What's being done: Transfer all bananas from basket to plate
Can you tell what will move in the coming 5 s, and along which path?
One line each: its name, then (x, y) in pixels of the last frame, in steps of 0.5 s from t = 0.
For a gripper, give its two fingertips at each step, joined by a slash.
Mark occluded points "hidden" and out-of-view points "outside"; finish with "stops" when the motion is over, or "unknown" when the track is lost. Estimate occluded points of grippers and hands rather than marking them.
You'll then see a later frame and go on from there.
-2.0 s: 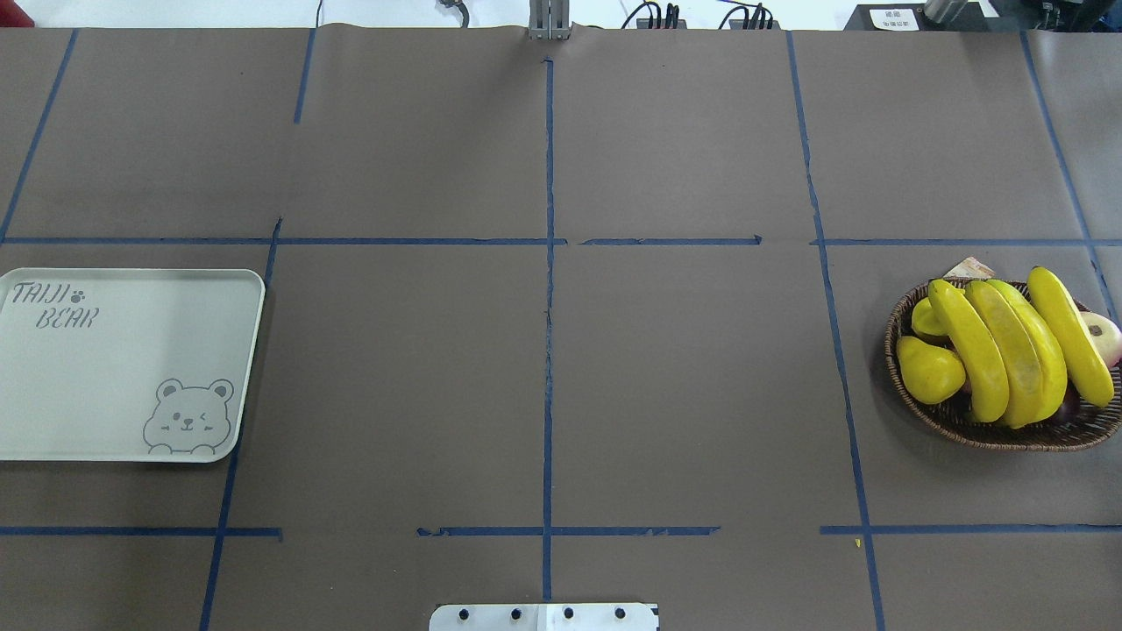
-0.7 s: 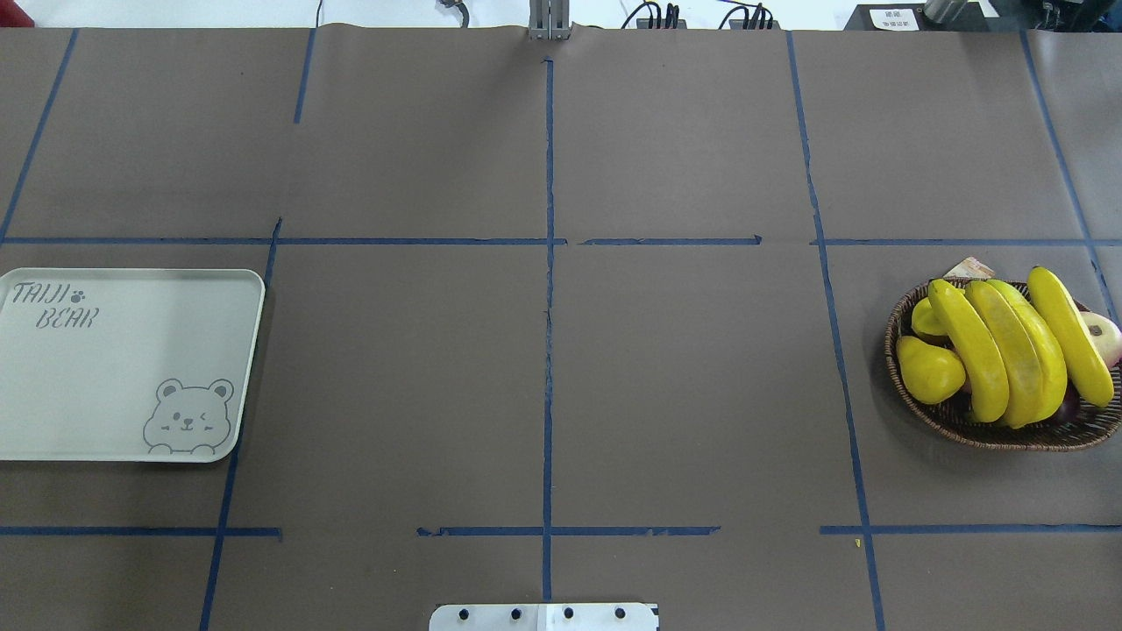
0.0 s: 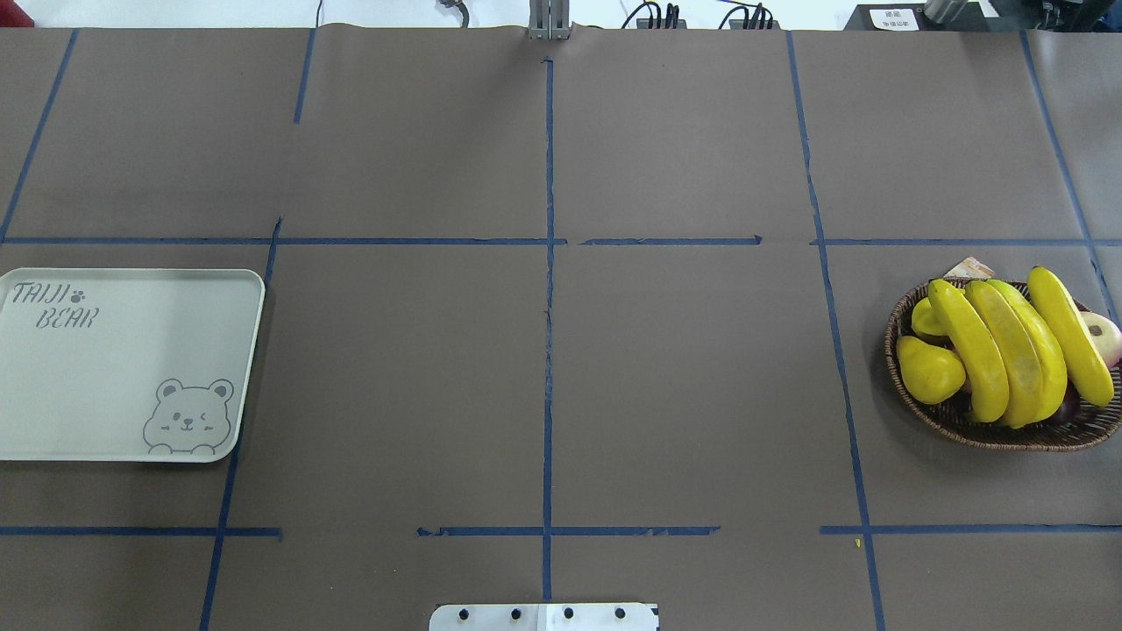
robot's right gripper: outside outside outside outside outside outside (1100, 342)/outside (1081, 362)/outside (1064, 372)/(1116, 349) (1067, 373)/(1106, 355) (1070, 373)/(1103, 358)

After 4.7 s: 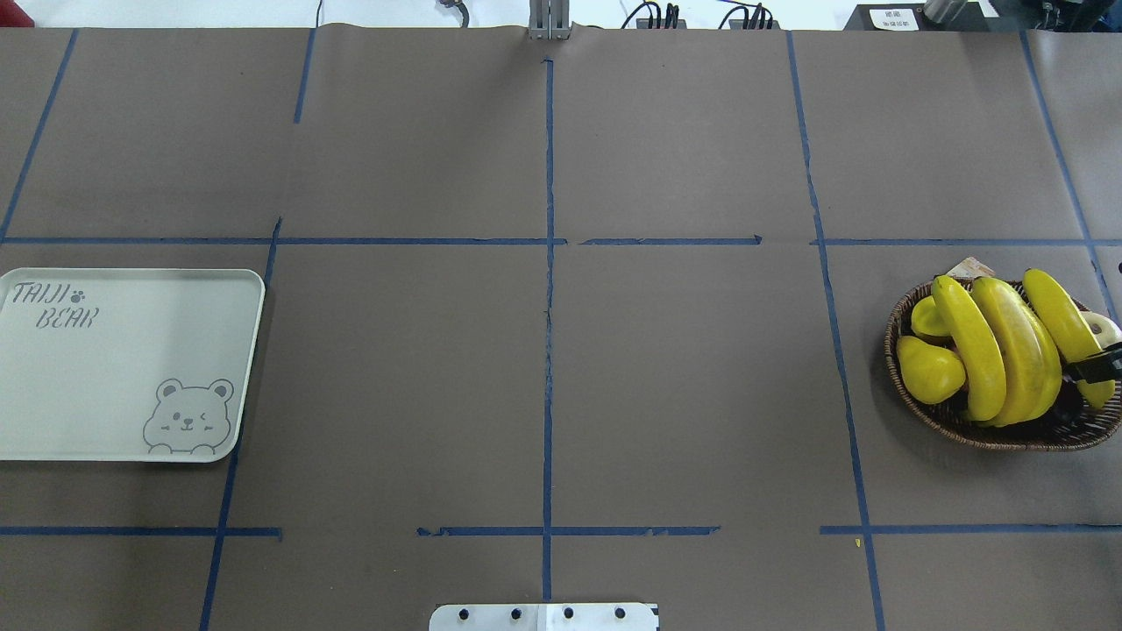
yellow banana: (1069, 333) (1069, 333) (1069, 332) (1069, 328) (1070, 324) (1078, 321) (1084, 310) (1040, 249) (995, 189) (951, 128) (741, 172)
robot's left gripper: outside outside outside outside outside outside outside outside outside outside (31, 146)/(78, 109)
robot's right gripper: (1068, 373)/(1104, 357) (1070, 372)/(1103, 358) (1067, 369)/(1101, 354) (1066, 363)/(1100, 349) (1068, 358)/(1101, 344) (1074, 359)/(1103, 347) (1088, 345)/(1117, 334) outside (1111, 189)/outside (937, 137)/(960, 150) (713, 187)/(745, 201)

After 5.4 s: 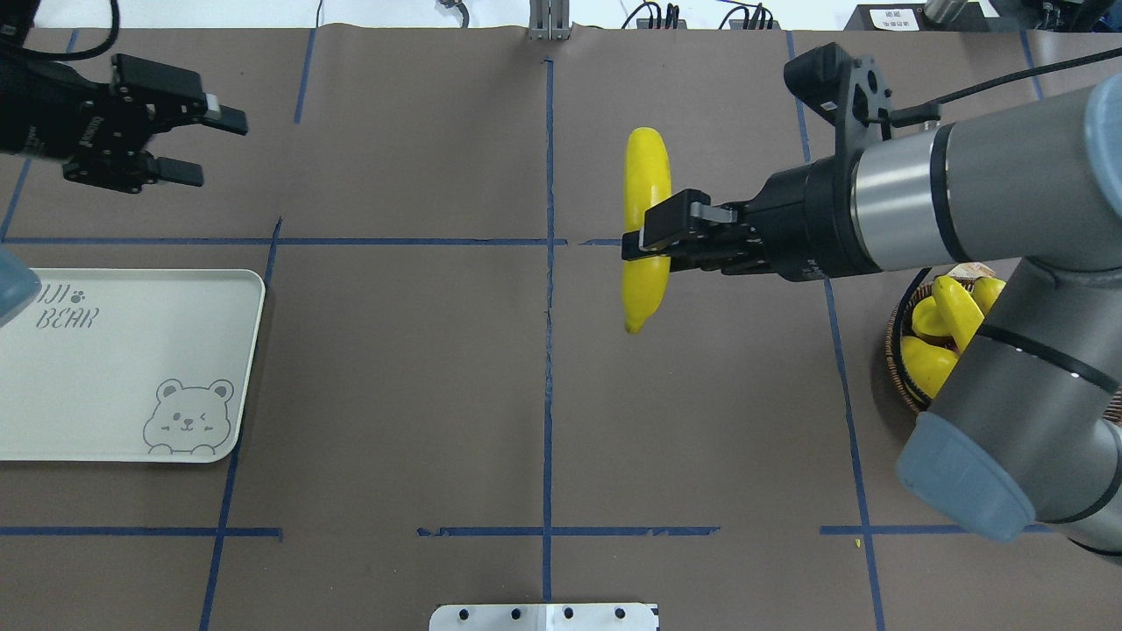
yellow banana: (645, 228) (558, 287) (530, 302) (528, 303) (526, 303) (525, 306) (519, 310) (435, 302) (273, 330) (128, 348) (46, 327)
robot's left gripper: (206, 172)/(248, 125) (354, 177)/(396, 104) (443, 251)/(493, 182) (490, 285)/(542, 221) (509, 296)/(560, 236) (531, 286)/(554, 259) (530, 286)/(553, 258) (464, 273)/(487, 248) (274, 306)/(301, 289) (129, 335)/(161, 328) (48, 314)/(82, 313)
robot's right gripper: (621, 251)/(655, 261) (531, 325)/(565, 329) (505, 340)/(540, 343) (503, 339)/(539, 342) (503, 339)/(539, 342) (503, 338)/(540, 341) (494, 333)/(568, 339) (513, 314)/(586, 323) (587, 278)/(655, 293) (687, 268)/(764, 274) (745, 278)/(825, 274)

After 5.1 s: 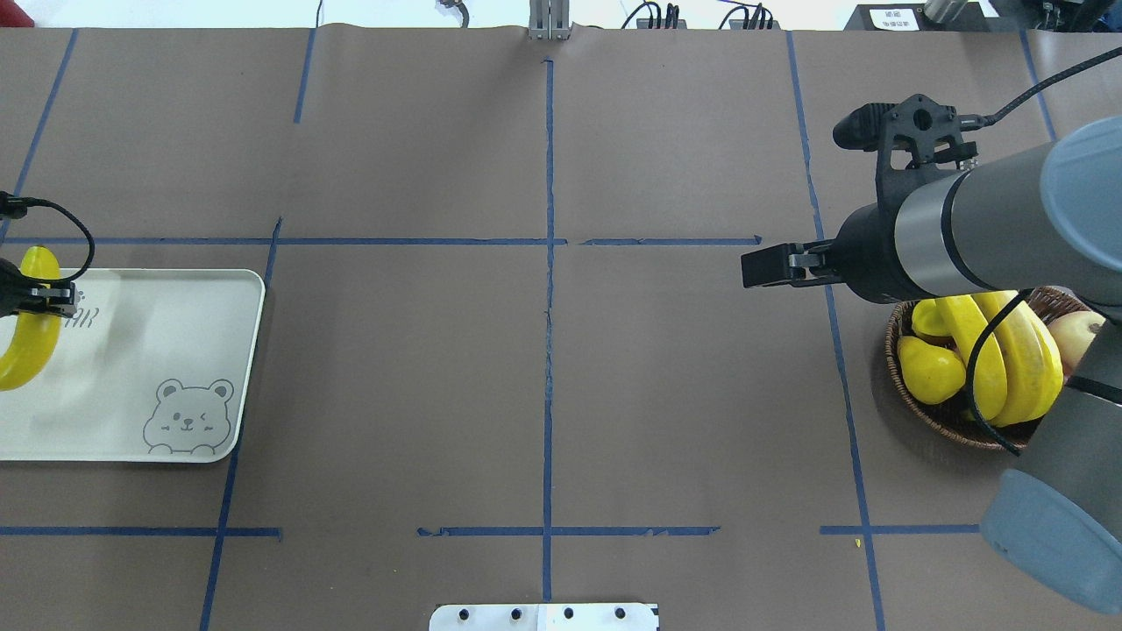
robot's left gripper: (34, 311)/(69, 310) outside/(44, 310) outside/(72, 297) (36, 250)/(121, 240) (157, 267)/(240, 247) (197, 280)/(279, 257) stops
robot's right gripper: (746, 278)/(827, 273) (748, 276)/(828, 271) (780, 269)/(861, 266) (885, 275)/(966, 266) (940, 303)/(1020, 286) (958, 322)/(1028, 304) (957, 328)/(1020, 316) (959, 345)/(1012, 335) (954, 356)/(999, 346) (959, 362)/(1002, 353) (959, 368)/(996, 360)

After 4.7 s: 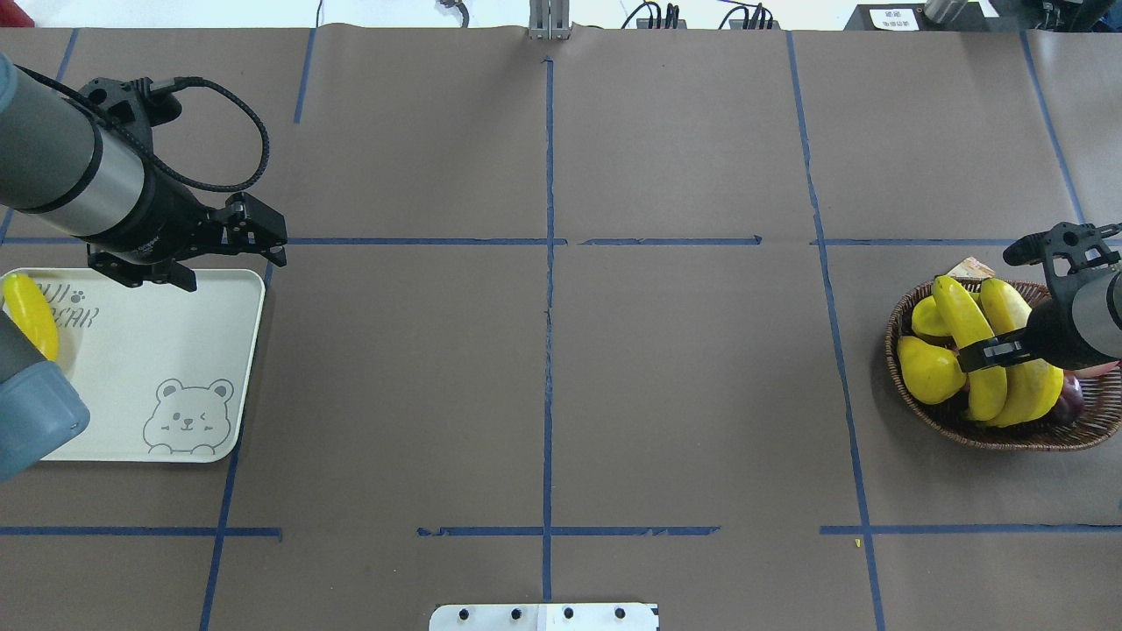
curved yellow banana: (973, 347) (971, 347) (979, 341) (966, 312) (880, 269) (714, 264) (632, 317) (550, 369) (538, 386) (533, 397) (531, 402)
robot's left gripper: (197, 281)/(279, 258) (197, 280)/(280, 258) (197, 281)/(279, 258) (200, 281)/(282, 258) (286, 285)/(365, 259) (397, 264)/(457, 217) (436, 276)/(492, 225) (476, 324)/(535, 277) (495, 356)/(556, 313) (505, 366)/(566, 325) (527, 365)/(558, 345)
robot's right gripper: (959, 364)/(1000, 355) (959, 370)/(992, 362) (958, 371)/(986, 365) (988, 338)/(1013, 335) (877, 274)/(900, 276) (673, 284)/(701, 290) (564, 370)/(595, 370) (529, 397)/(561, 396) (519, 412)/(552, 410) stops

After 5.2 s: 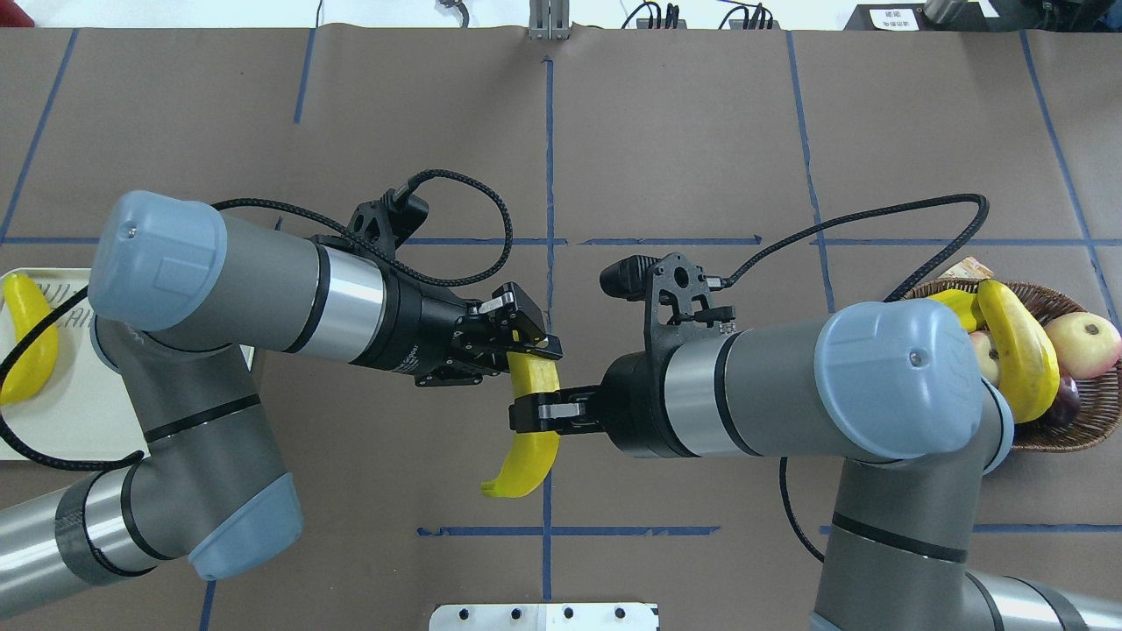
curved yellow banana: (529, 407) (525, 402) (407, 356) (280, 345) (155, 350) (84, 353) (72, 354) stops
robot's left gripper: (532, 364)/(556, 349) (528, 361)/(551, 347) (423, 321)/(444, 308) (234, 326)/(258, 318) (111, 326)/(137, 318) (82, 323)/(109, 315) (70, 323)/(96, 316) (57, 322)/(103, 313) (67, 306)/(143, 291) (163, 292)/(233, 267) (249, 296)/(315, 261)
robot's right gripper: (511, 418)/(549, 415) (498, 415)/(575, 411) (528, 387)/(604, 386) (585, 349)/(657, 354) (620, 333)/(689, 340) (626, 325)/(696, 333) (627, 322)/(696, 331) (629, 320)/(699, 329) (716, 298)/(784, 310) (849, 320)/(919, 330) (956, 339)/(1020, 340)

